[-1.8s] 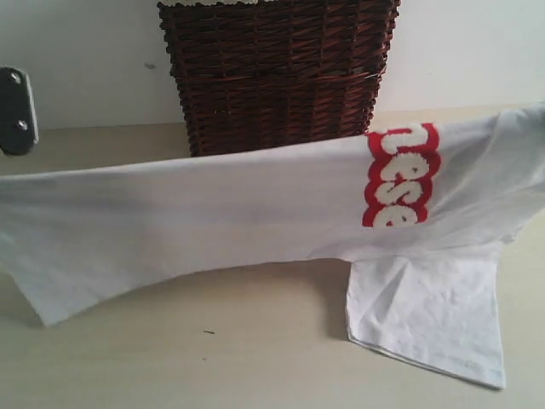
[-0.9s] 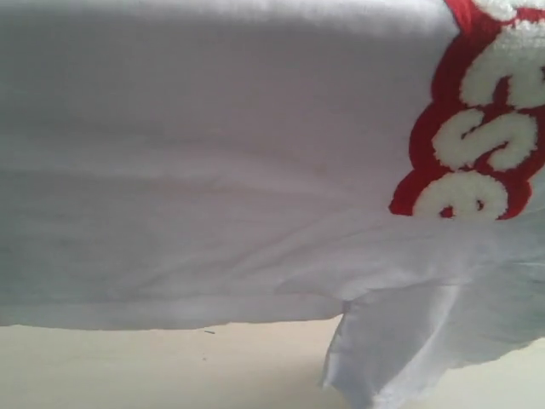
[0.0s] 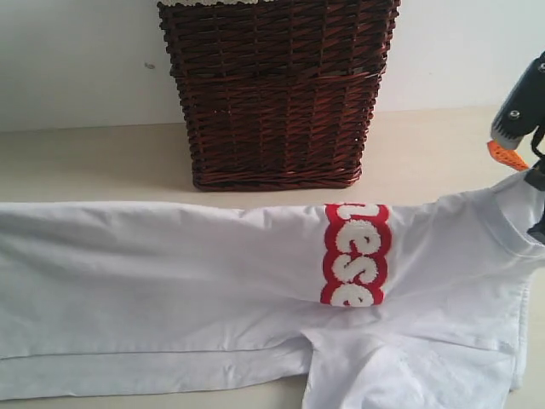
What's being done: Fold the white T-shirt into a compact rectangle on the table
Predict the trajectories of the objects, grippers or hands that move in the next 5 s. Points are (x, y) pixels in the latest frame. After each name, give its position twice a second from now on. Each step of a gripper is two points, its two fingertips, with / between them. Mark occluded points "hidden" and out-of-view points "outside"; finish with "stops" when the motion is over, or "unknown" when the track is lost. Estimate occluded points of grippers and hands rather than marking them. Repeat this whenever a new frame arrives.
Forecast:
white T-shirt with red lettering: (272, 298) (266, 300) (266, 300) (266, 300) (266, 300) (263, 300) (255, 300) (247, 301) (243, 298) stops
robot's left gripper: outside outside (53, 224)/(62, 236) (73, 349)/(76, 396) (84, 357)/(84, 406) (97, 341)/(99, 392) (102, 336)/(104, 387) (109, 327)/(112, 377) (113, 326)/(116, 376) (114, 326)/(118, 376) (115, 322)/(120, 372)
robot's right gripper: (531, 179)/(533, 176) (470, 169)/(496, 146) (490, 163)/(524, 150) (442, 207)/(469, 187) (407, 396)/(411, 346) outside/(387, 407) outside (378, 301)/(378, 297) (361, 277)/(357, 248) (380, 262)/(388, 227) (373, 340)/(382, 306)

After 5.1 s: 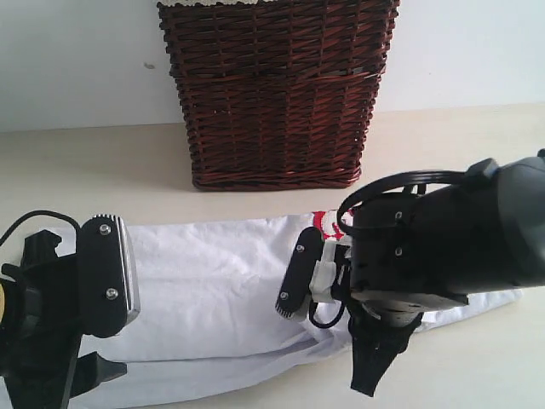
white T-shirt with red lettering: (243, 298) (243, 298) (243, 298) (243, 298) (243, 298) (243, 298) (243, 298) (243, 298) (243, 298) (249, 301) (255, 304)
robot's left gripper: (115, 322)/(120, 372) (115, 322)/(120, 372) (116, 322)/(121, 371) (117, 323)/(124, 372) (118, 321)/(127, 371) (119, 323)/(128, 372) (119, 323)/(129, 372) (118, 321)/(128, 370) (120, 319)/(130, 369) stops
robot's right gripper: (376, 336)/(385, 304) (409, 283)/(409, 282) (365, 228)/(365, 214) (399, 240)/(406, 223) (440, 251)/(464, 241) (481, 264)/(486, 261) (494, 293)/(497, 290) (470, 285)/(486, 247) (483, 280)/(483, 279) (504, 318)/(504, 317) outside

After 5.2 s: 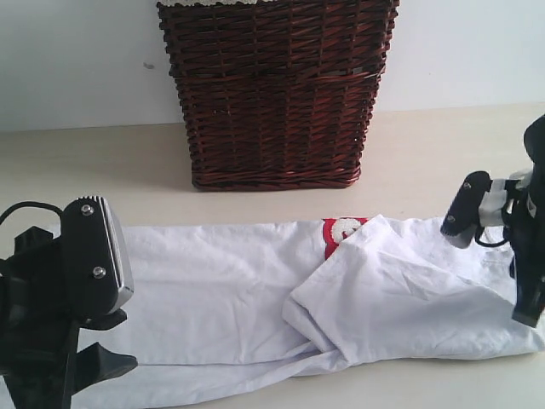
robot's left gripper: (120, 317)/(131, 366) (101, 300)/(104, 309) outside outside outside outside outside outside stops
robot's right gripper: (529, 300)/(538, 275) (444, 308)/(445, 307) (453, 332)/(454, 331) (437, 246)/(437, 246) (433, 234)/(433, 234) (433, 234)/(433, 234) (433, 232)/(433, 232) (432, 232)/(433, 232) (432, 232)/(432, 231) (432, 232)/(432, 231) (425, 226)/(425, 226)

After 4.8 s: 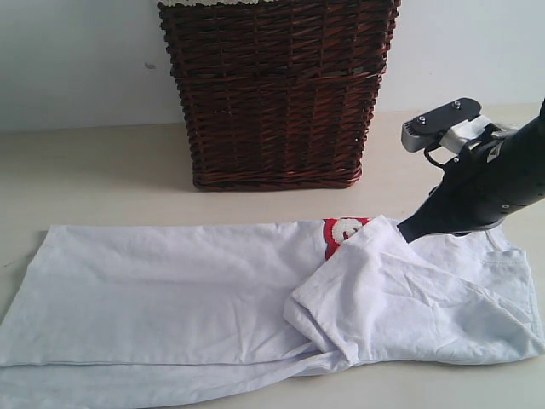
white T-shirt with red lettering: (257, 304) (257, 304) (257, 304) (257, 304) (261, 308) (267, 314) (268, 311) (268, 308) (249, 309) (215, 313) (206, 311)
robot's right gripper: (426, 227)/(426, 227) (427, 225)/(427, 224) (481, 210)/(526, 210) (513, 251)/outside (461, 252)/(504, 268) (524, 309)/(532, 311) outside (412, 180)/(421, 182) (181, 190)/(190, 193) (88, 239)/(109, 241) (115, 226)/(155, 219)

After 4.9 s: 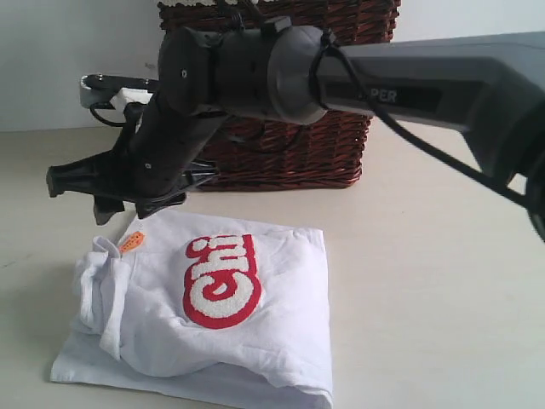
white T-shirt with red lettering: (206, 311) (205, 311) (203, 311) (202, 311) (200, 310) (200, 311) (198, 314) (198, 314) (198, 314) (202, 310) (215, 297)
robot's right gripper: (98, 218)/(140, 213) (121, 298)/(122, 298) (59, 326)/(60, 326) (179, 243)/(205, 224) (186, 323)/(209, 286) (253, 358)/(268, 313) (220, 378)/(243, 308) (251, 283)/(285, 251) (222, 276)/(249, 242) (233, 249)/(235, 246) (275, 197)/(277, 194)

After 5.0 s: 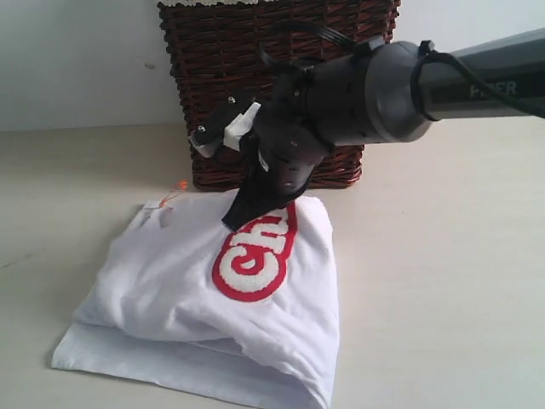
robot's right gripper: (270, 197)/(272, 195) (275, 232)/(301, 204) (234, 289)/(235, 288) (201, 325)/(201, 325) (195, 288)/(195, 287) (297, 372)/(297, 371) (326, 254)/(327, 253) (344, 239)/(344, 239) (414, 66)/(415, 66) outside outside

